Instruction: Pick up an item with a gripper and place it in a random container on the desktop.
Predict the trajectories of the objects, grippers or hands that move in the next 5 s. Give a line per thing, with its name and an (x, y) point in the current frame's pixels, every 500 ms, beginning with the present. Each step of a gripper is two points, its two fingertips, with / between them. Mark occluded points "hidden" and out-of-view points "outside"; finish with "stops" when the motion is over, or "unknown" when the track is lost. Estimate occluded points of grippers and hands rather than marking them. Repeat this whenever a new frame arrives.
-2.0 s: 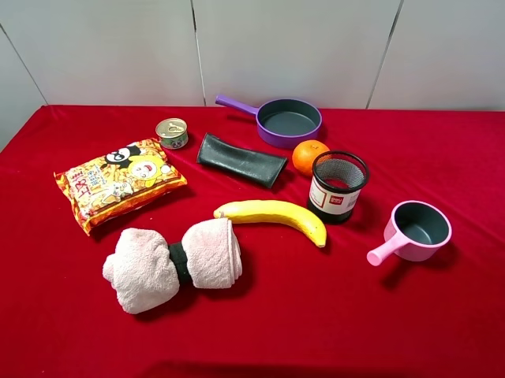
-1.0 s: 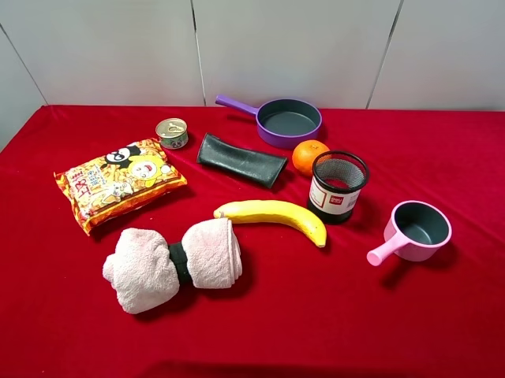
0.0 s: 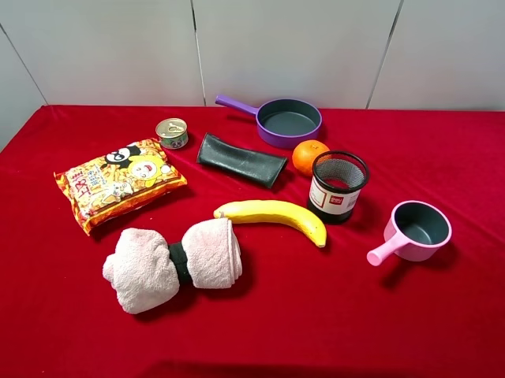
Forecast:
black robot gripper: outside outside outside outside (0, 109)/(50, 122) (10, 104)/(68, 118) (31, 96)/(101, 110) (61, 100)/(124, 111) (90, 104)/(146, 114) (111, 109)/(162, 120) (126, 115)/(173, 127)

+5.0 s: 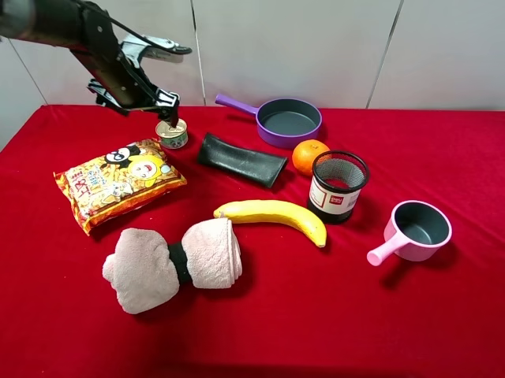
small tin can with gold lid: (172, 133) (172, 133) (172, 133) (172, 133) (172, 133) (172, 133) (172, 133) (172, 133) (173, 134) (173, 134) (179, 124)
black robot gripper: (127, 116)/(174, 128) (138, 123)/(183, 134) (144, 125)/(188, 136) (148, 128)/(192, 138) (150, 128)/(193, 138) (150, 128)/(193, 138) (151, 132)/(193, 142) (154, 139)/(194, 148) (158, 136)/(189, 145) (158, 136)/(189, 145) (164, 126)/(194, 135)

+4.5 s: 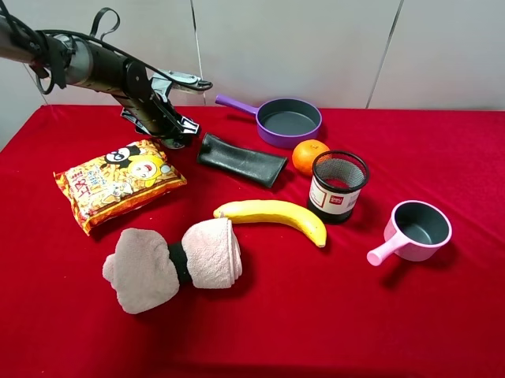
small tin can with gold lid: (173, 134) (179, 124) (185, 115) (214, 112) (249, 111) (287, 118) (310, 125) (328, 133) (340, 143) (342, 155) (339, 163)
black robot gripper: (158, 136)/(189, 145) (164, 127)/(194, 136) (170, 117)/(200, 127) (200, 114)/(229, 126) (237, 113)/(265, 127) (273, 118)/(302, 135) (296, 125)/(325, 142) (314, 132)/(344, 151) (325, 141)/(356, 161) (327, 153)/(358, 174) (324, 161)/(354, 182)

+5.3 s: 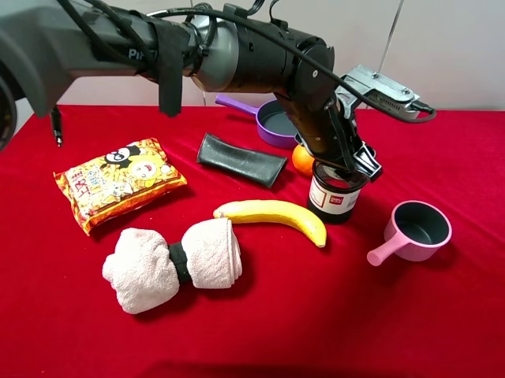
small tin can with gold lid: (339, 163) (337, 174) (334, 185) stops
black robot gripper: (324, 161)/(354, 182) (322, 159)/(356, 183) (319, 158)/(357, 184) (312, 150)/(354, 180) (302, 141)/(350, 175) (271, 120)/(330, 166) (201, 117)/(272, 171) (73, 159)/(164, 203) (18, 228)/(89, 269) (0, 265)/(48, 302) outside

